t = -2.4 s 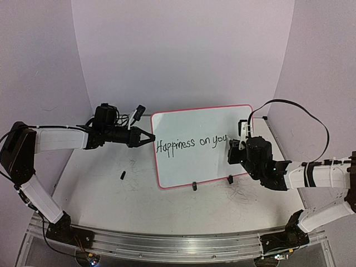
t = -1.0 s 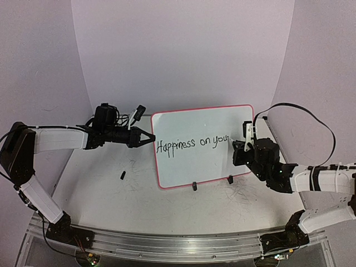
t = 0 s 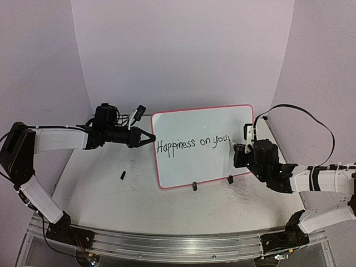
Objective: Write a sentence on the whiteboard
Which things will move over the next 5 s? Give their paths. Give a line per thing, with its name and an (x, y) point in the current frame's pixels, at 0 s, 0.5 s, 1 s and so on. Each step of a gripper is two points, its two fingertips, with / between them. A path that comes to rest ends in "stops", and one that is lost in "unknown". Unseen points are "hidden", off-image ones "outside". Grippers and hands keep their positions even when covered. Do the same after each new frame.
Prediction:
white marker: (236, 146) (236, 147) (238, 144) (245, 139) (250, 141) (249, 143) (246, 142) (244, 140) (243, 141) (245, 150) (245, 140)
right gripper: (236, 145)/(234, 147) (235, 145)/(233, 147) (236, 141)/(234, 143) (244, 136)/(241, 138) (248, 138)/(246, 140) (248, 140)/(246, 142) (245, 139)/(242, 142) (242, 137)/(240, 140) (242, 139)/(240, 141) (244, 147)/(242, 150) (244, 138)/(242, 140)

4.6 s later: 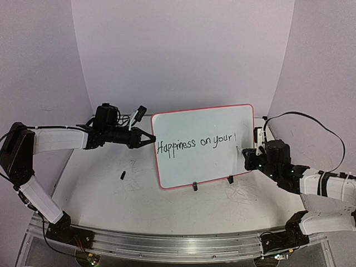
white marker: (246, 151) (245, 139) (244, 138) (245, 138) (247, 138) (249, 139) (249, 141) (249, 140) (247, 140) (247, 143) (247, 140)
right gripper: (244, 149)/(242, 151) (244, 137)/(241, 139) (243, 136)/(240, 138) (244, 136)/(241, 138) (246, 136)/(244, 138) (248, 137)/(246, 139) (248, 139)/(246, 141) (248, 138)/(245, 140) (246, 138)/(243, 140) (246, 140)/(243, 143) (246, 137)/(244, 140)

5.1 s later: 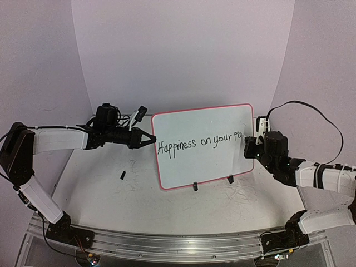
white marker: (248, 139) (248, 139) (250, 141) (252, 133) (250, 132) (250, 139) (250, 140) (250, 138) (252, 135) (255, 131) (255, 130)
right gripper: (246, 137)/(244, 139) (247, 137)/(244, 139) (249, 138)/(247, 141) (251, 130)/(249, 133) (250, 130)/(247, 132) (249, 137)/(247, 139) (249, 139)/(247, 141) (249, 137)/(247, 139) (251, 133)/(249, 135) (254, 130)/(252, 132) (254, 129)/(252, 131)

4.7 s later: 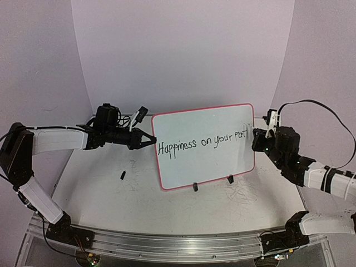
white marker: (256, 130) (254, 131) (253, 132) (253, 137) (253, 142) (253, 138) (254, 137) (255, 139) (266, 133) (269, 134) (264, 138)
left gripper: (156, 139)/(156, 141) (156, 139)/(156, 142) (156, 139)/(156, 142) (156, 139)/(156, 142) (156, 139)/(156, 142) (156, 139)/(156, 142) (156, 139)/(156, 142) (156, 139)/(156, 142) (157, 140)/(157, 143) (153, 129)/(153, 133) (150, 126)/(151, 129)
right gripper: (255, 129)/(253, 131) (253, 129)/(251, 131) (252, 130)/(250, 132) (252, 135)/(250, 138) (252, 140)/(250, 142) (252, 136)/(250, 138) (254, 135)/(251, 137) (255, 137)/(252, 139) (266, 131)/(263, 133) (267, 132)/(266, 134) (263, 136)/(261, 138)

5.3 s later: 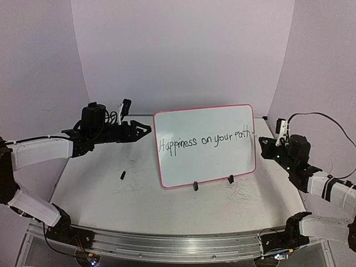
white marker: (262, 139) (261, 141) (260, 141) (261, 140) (268, 135) (269, 132) (261, 134) (258, 129) (239, 134) (198, 156) (185, 158)
black marker cap: (123, 175) (123, 175) (123, 175) (123, 175) (123, 175) (123, 175) (122, 176) (117, 161) (127, 133) (156, 157) hidden
left gripper: (150, 127)/(151, 131) (151, 127)/(152, 131) (150, 126)/(151, 130) (147, 125)/(148, 129) (138, 139)/(139, 143) (130, 159)/(129, 161) (125, 173)/(122, 174) (119, 160)/(116, 161) (127, 131)/(127, 135) (158, 159)/(158, 162) (164, 165)/(164, 168)
right gripper: (260, 137)/(259, 140) (259, 138)/(258, 141) (258, 139)/(257, 142) (259, 138)/(257, 141) (266, 133)/(264, 135) (267, 130)/(266, 132) (260, 132)/(259, 134) (256, 126)/(255, 129) (237, 132)/(237, 135) (197, 153)/(197, 157) (183, 156)/(183, 160)

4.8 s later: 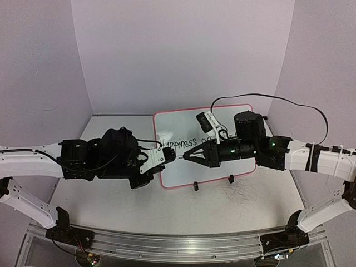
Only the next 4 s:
white marker: (186, 156) (184, 161) (183, 164) (179, 166) (173, 169) (169, 182) (183, 207) (181, 212) (182, 211)
black marker cap: hidden hidden (163, 168) (162, 169) hidden hidden (170, 210) (166, 212) (168, 209)
left gripper: (164, 165)/(164, 168) (163, 165)/(164, 168) (163, 166)/(164, 170) (161, 168)/(162, 172) (158, 171)/(158, 174) (151, 175)/(152, 179) (140, 153)/(154, 162) (123, 127)/(141, 135) (108, 104)/(131, 108)
right gripper: (184, 155)/(184, 158) (181, 159)/(182, 162) (180, 163)/(181, 166) (177, 165)/(177, 168) (171, 168)/(172, 171) (166, 180)/(166, 184) (179, 206)/(179, 210) (183, 202)/(180, 206) (220, 141)/(202, 152)

